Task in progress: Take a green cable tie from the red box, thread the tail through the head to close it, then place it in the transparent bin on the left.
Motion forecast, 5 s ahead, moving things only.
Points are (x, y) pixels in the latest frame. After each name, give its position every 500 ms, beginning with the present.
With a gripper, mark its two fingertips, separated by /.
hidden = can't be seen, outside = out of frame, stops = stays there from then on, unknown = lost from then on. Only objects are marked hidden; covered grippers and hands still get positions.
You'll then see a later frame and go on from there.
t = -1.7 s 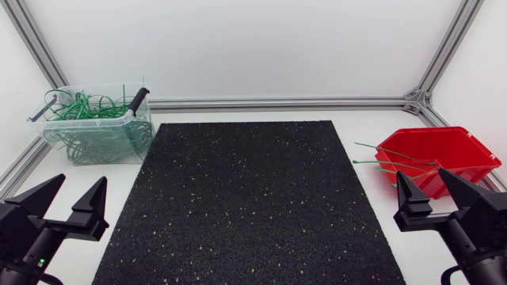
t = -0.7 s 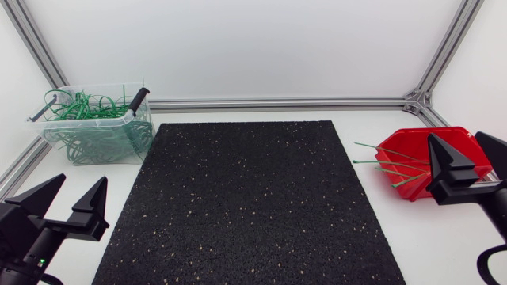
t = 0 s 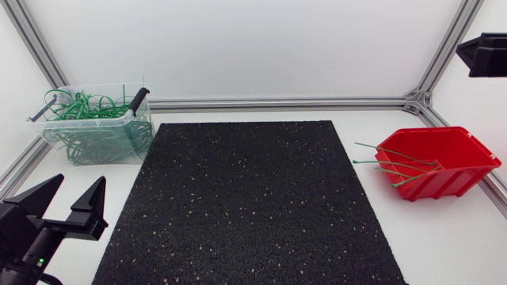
green cable tie: (415, 177) (415, 177) (415, 177) (415, 177) (415, 177) (415, 177) (415, 177) (420, 165) (426, 130) (392, 127) (326, 174)
robot's left gripper: (65, 175)/(109, 178) (65, 175)/(109, 178) (65, 176)/(109, 178) (65, 176)/(109, 178) (64, 176)/(109, 178) (66, 176)/(110, 179) (65, 176)/(110, 179) (65, 176)/(110, 179) (65, 176)/(110, 179) (66, 176)/(110, 179) (87, 178)/(125, 184)
robot's right gripper: (453, 48)/outside (432, 85)/(469, 63) (428, 140)/(439, 108) (426, 188)/(416, 154) (411, 203)/(401, 174) (398, 200)/(392, 181) (397, 188)/(396, 184) (401, 173)/(401, 173) (411, 102)/(411, 102) (383, 91)/(383, 91) (308, 141)/(308, 141)

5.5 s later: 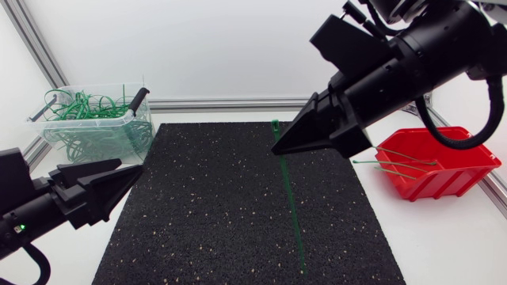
green cable tie: (290, 194) (262, 204) (255, 205) (248, 207) stops
robot's left gripper: (123, 161)/(147, 169) (186, 163)/(201, 177) (236, 169)/(253, 186) (245, 167)/(256, 177) (247, 167)/(250, 169) (248, 167)/(249, 167) (249, 168)/(249, 168) (248, 167)/(248, 167) (248, 167)/(248, 167) (241, 158)/(247, 161) (245, 138)/(253, 140)
robot's right gripper: (270, 154)/(270, 154) (247, 158)/(247, 158) (236, 152)/(236, 152) (234, 149)/(234, 149) (235, 155)/(235, 155) (236, 152)/(236, 152) (246, 161)/(247, 156) (246, 192)/(247, 182) (239, 189)/(239, 186) (239, 189)/(239, 189) (240, 192)/(240, 192)

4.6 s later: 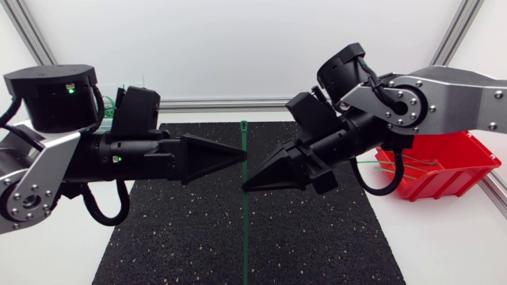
green cable tie: (246, 207) (246, 208) (246, 208) (246, 208) (244, 209) (232, 205) (215, 197) (200, 195) (193, 199) (194, 203) (196, 206)
robot's left gripper: (242, 154)/(248, 157) (246, 139)/(253, 141) (248, 141)/(252, 142) (250, 142)/(251, 142) (250, 142)/(251, 142) (235, 128)/(235, 128) (211, 125)/(211, 125) (197, 118)/(197, 118) (193, 122)/(193, 122) (197, 127)/(197, 127) (202, 139)/(202, 138)
robot's right gripper: (239, 190)/(239, 190) (240, 192)/(240, 192) (240, 191)/(240, 191) (240, 191)/(240, 191) (240, 191)/(240, 191) (250, 200)/(253, 190) (258, 192)/(277, 166) (269, 226)/(280, 182) (249, 172)/(249, 123) (233, 195)/(207, 167) (218, 239)/(190, 236)

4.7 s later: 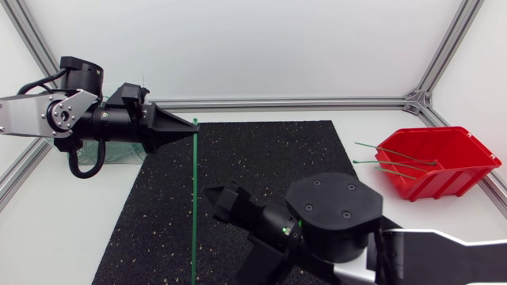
green cable tie: (195, 206) (196, 206) (198, 207) (199, 208) (200, 209) (198, 206) (204, 197) (204, 198) (208, 202) (220, 199) (225, 191)
robot's left gripper: (199, 132)/(199, 132) (201, 137)/(201, 137) (204, 138)/(204, 138) (205, 139)/(205, 139) (207, 141)/(207, 141) (206, 140)/(206, 140) (199, 137)/(199, 137) (201, 145)/(201, 145) (209, 155)/(209, 154) (213, 159)/(213, 159) (218, 163)/(218, 163)
robot's right gripper: (229, 206)/(199, 188) (208, 258)/(188, 260) (200, 266)/(186, 268) (198, 268)/(189, 269) (194, 269)/(192, 270) (184, 243)/(184, 243) (196, 229)/(196, 229) (201, 245)/(201, 245) (194, 234)/(194, 234) (218, 201)/(218, 201) (239, 205)/(239, 205)

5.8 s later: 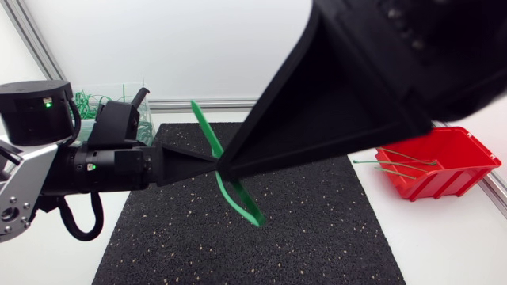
green cable tie: (227, 171) (234, 168) (241, 165) (249, 162) (248, 161) (248, 161) (249, 163) (252, 165) stops
robot's left gripper: (222, 166)/(222, 166) (225, 160)/(225, 160) (222, 136)/(222, 136) (227, 122)/(227, 122) (229, 113)/(229, 113) (231, 114)/(231, 114) (233, 116)/(233, 116) (236, 120)/(237, 120) (234, 117)/(234, 117) (236, 120)/(236, 120) (236, 121)/(237, 121)
robot's right gripper: (213, 178)/(213, 178) (197, 158)/(197, 158) (203, 124)/(203, 124) (215, 116)/(215, 116) (213, 116)/(213, 116) (211, 120)/(211, 120) (210, 118)/(210, 118) (210, 126)/(210, 126) (216, 119)/(216, 119) stops

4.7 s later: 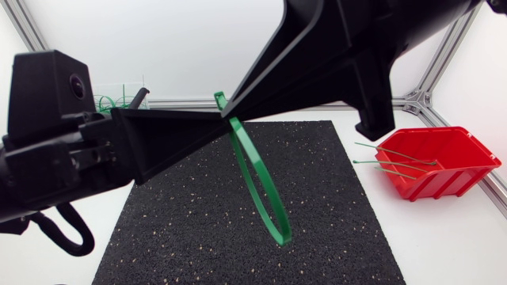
green cable tie: (256, 169) (254, 165) (247, 167) (244, 167) (246, 172) (245, 169) (242, 196) (242, 201) (239, 200) (239, 197) (243, 203)
robot's left gripper: (237, 122)/(237, 122) (239, 122)/(239, 122) (243, 130)/(243, 130) (235, 129)/(235, 129) (238, 136)/(239, 136) (234, 132)/(234, 132) (235, 159)/(235, 159) (236, 163)/(236, 163) (237, 162)/(237, 162) (238, 167)/(238, 168) (239, 176)/(239, 177)
robot's right gripper: (217, 121)/(217, 121) (216, 113)/(216, 113) (209, 116)/(209, 116) (213, 116)/(213, 116) (220, 121)/(220, 121) (220, 111)/(235, 133) (218, 107)/(234, 132) (202, 130)/(217, 148) (213, 133)/(214, 135) (212, 141)/(212, 141) (213, 151)/(213, 151)

